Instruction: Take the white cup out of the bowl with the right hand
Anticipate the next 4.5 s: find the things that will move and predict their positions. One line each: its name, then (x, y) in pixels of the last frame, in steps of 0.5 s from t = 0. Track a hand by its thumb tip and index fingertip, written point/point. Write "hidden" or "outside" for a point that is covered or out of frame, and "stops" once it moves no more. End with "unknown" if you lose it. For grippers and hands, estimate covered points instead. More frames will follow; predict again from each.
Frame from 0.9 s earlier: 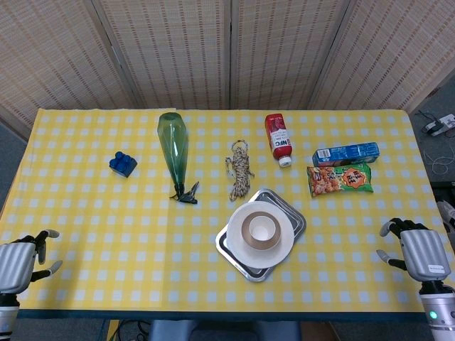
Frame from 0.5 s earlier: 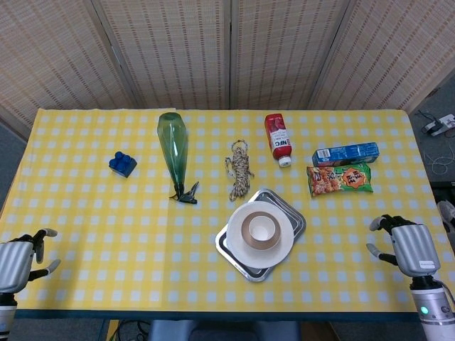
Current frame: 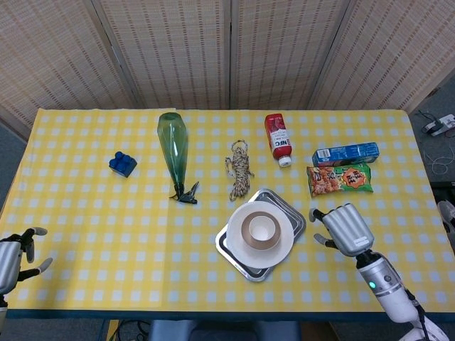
white paper cup: (262, 228) (262, 228) (261, 228) (260, 227) (256, 227) (273, 221) (296, 239) (310, 258) (312, 262) (313, 257)
left robot hand: (51, 259)/(46, 232) (43, 258)/(36, 231) (35, 256)/(28, 230) (31, 255)/(22, 228) (31, 256)/(22, 229) (34, 256)/(26, 229) (37, 257)/(30, 231) (39, 258)/(33, 231) stops
right robot hand: (315, 236)/(311, 220) (289, 241)/(282, 226) (273, 242)/(264, 228) (265, 239)/(259, 229) (264, 238)/(260, 229) (283, 235)/(279, 226) (306, 253)/(302, 244) (321, 273)/(316, 262) (324, 278)/(317, 264) (330, 278)/(317, 255)

